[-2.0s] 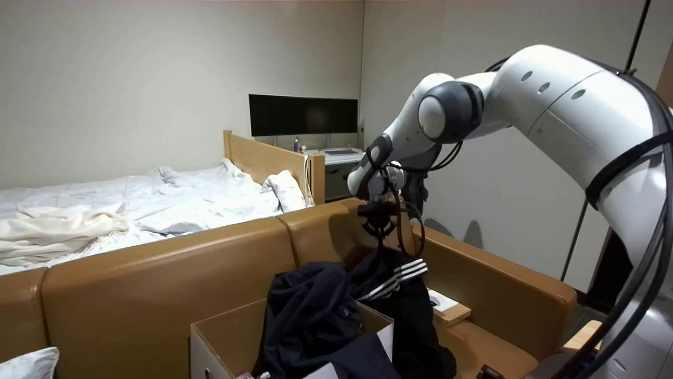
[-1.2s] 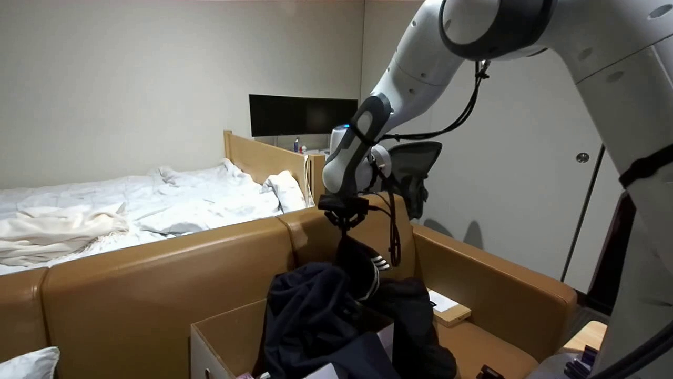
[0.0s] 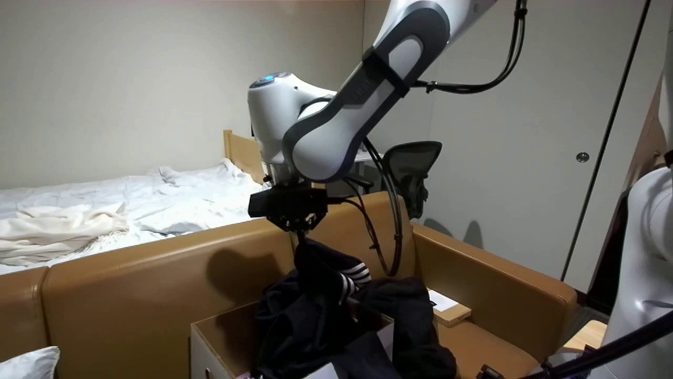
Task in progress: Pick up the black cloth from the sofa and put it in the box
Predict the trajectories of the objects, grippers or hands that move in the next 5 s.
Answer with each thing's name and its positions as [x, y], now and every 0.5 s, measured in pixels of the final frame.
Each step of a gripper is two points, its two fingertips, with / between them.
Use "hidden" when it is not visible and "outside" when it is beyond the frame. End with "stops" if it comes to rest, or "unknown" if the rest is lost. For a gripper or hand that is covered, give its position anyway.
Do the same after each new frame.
dark jacket with white stripes: [321, 323] [320, 330] [320, 336] stops
gripper: [303, 240]/[303, 240] [304, 258]/[303, 258] [309, 301]/[308, 301] [320, 322]/[320, 322] [330, 334]/[330, 335] [334, 328]/[327, 331] [338, 320]/[317, 330] [336, 306]/[307, 318] [334, 297]/[305, 311] [339, 293]/[309, 307] [347, 301]/[317, 316]

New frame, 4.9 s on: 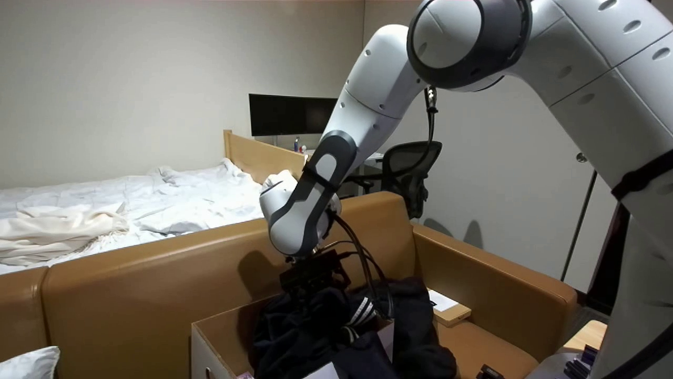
gripper: [346, 300]/[315, 314] [352, 302]/[321, 316] [358, 303]/[324, 318] [366, 308]/[332, 324] [376, 316]/[342, 332] [381, 321]/[348, 338] [383, 323]/[350, 340] [384, 324]/[351, 341] [379, 332]/[356, 344] [367, 338]/[360, 342] [359, 334]/[359, 335]

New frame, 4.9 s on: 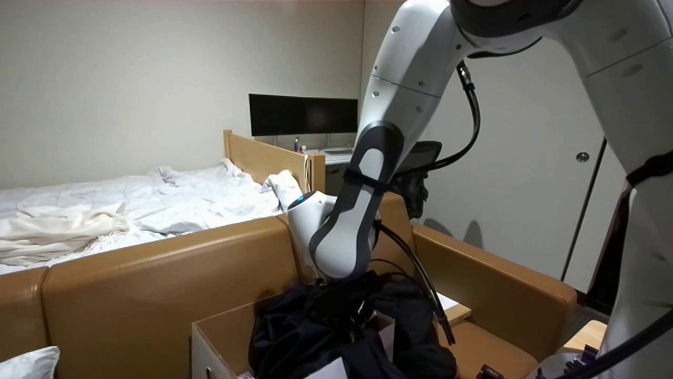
dark jacket with white stripes: [318, 340] [317, 336] [316, 333] [304, 314] [293, 297] [284, 293] [283, 318] [284, 339] stops
gripper: [361, 337]/[360, 337] [352, 317]/[351, 318] [320, 279]/[320, 279] [287, 226]/[286, 226] [271, 179]/[271, 179] [268, 167]/[267, 167] [293, 218]/[292, 218] [314, 278]/[313, 279] [328, 301]/[327, 301] [337, 300]/[328, 306] [348, 289]/[326, 305]

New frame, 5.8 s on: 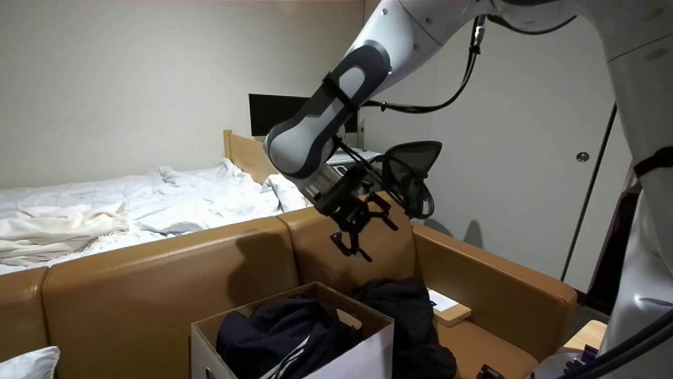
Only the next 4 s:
gripper: [395, 230]/[371, 259] [425, 230]/[401, 260] [442, 252]/[417, 278] [444, 253]/[418, 278] [439, 253]/[414, 278] [416, 248]/[393, 272] [420, 239]/[397, 263] [435, 220]/[409, 241] [435, 203]/[408, 221]

